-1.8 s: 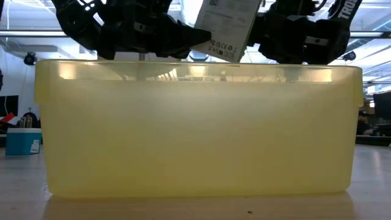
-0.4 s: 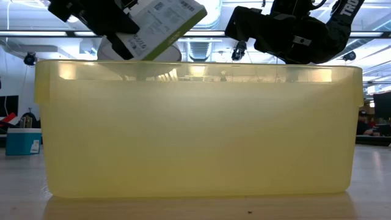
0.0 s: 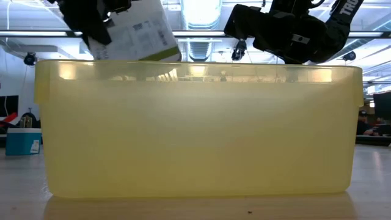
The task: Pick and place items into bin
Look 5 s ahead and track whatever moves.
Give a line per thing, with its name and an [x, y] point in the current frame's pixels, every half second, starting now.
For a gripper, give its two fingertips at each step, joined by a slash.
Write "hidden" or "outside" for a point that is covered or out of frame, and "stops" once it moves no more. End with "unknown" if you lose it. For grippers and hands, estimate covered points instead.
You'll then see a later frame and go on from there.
white and green box: [132, 38] [93, 38] [49, 31] [17, 23] [2, 20] hidden hidden hidden hidden hidden hidden
robot's left gripper: [111, 38]/[109, 35] [71, 24]/[70, 21] [18, 6]/[15, 2] outside outside outside outside outside outside outside outside

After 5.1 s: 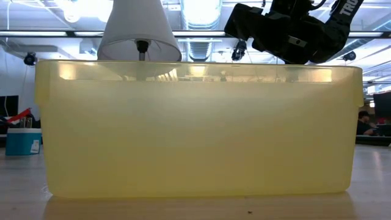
robot's left gripper: outside outside [3, 48]/outside [110, 37]/[98, 43] [130, 37]/[122, 45] [127, 44]/[121, 52] [133, 60]/[127, 67] [159, 63]/[155, 67] [167, 69]/[163, 73] [176, 67]/[173, 71] [176, 66]/[174, 69]
robot's right gripper: [241, 13]/[235, 12] [241, 13]/[234, 12] [241, 16]/[235, 14] [236, 17]/[230, 16] [205, 52]/[204, 50] [206, 69]/[205, 68] [209, 78]/[207, 77] [218, 93]/[217, 91] [243, 80]/[242, 79] [253, 74]/[251, 73] [252, 73]/[250, 71]

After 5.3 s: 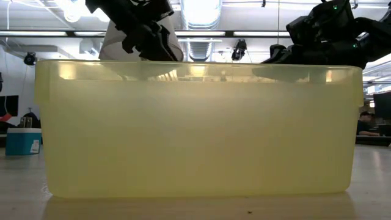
robot's left gripper: [179, 62]/[176, 63] [187, 73]/[187, 74] [195, 79]/[197, 79] [194, 93]/[197, 92] [192, 109]/[196, 109] [192, 114]/[197, 113] [189, 117]/[196, 115] [190, 126]/[197, 124] [193, 138]/[199, 137] [195, 143]/[202, 143] [197, 145]/[198, 145]

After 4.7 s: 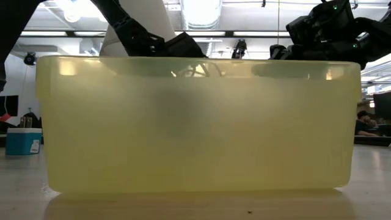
robot's left gripper: [196, 144]/[200, 144] [197, 145]/[197, 145] [201, 134]/[201, 134] [204, 127]/[204, 127] [203, 115]/[203, 115] [197, 116]/[197, 116] [190, 112]/[190, 112] [190, 89]/[190, 89] [189, 83]/[189, 83] [181, 83]/[181, 83] [174, 78]/[174, 78]

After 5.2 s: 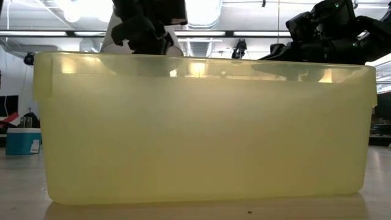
flat white package: hidden hidden hidden hidden hidden [98, 68] [81, 59] [63, 43] [43, 36] [31, 27] [18, 18]
robot's left gripper: [168, 78]/[168, 78] [155, 76]/[155, 76] [145, 70]/[145, 70] [129, 62]/[129, 62] [115, 55]/[115, 55] [96, 56]/[96, 56] [80, 43]/[80, 43] [57, 25]/[57, 25] outside outside outside

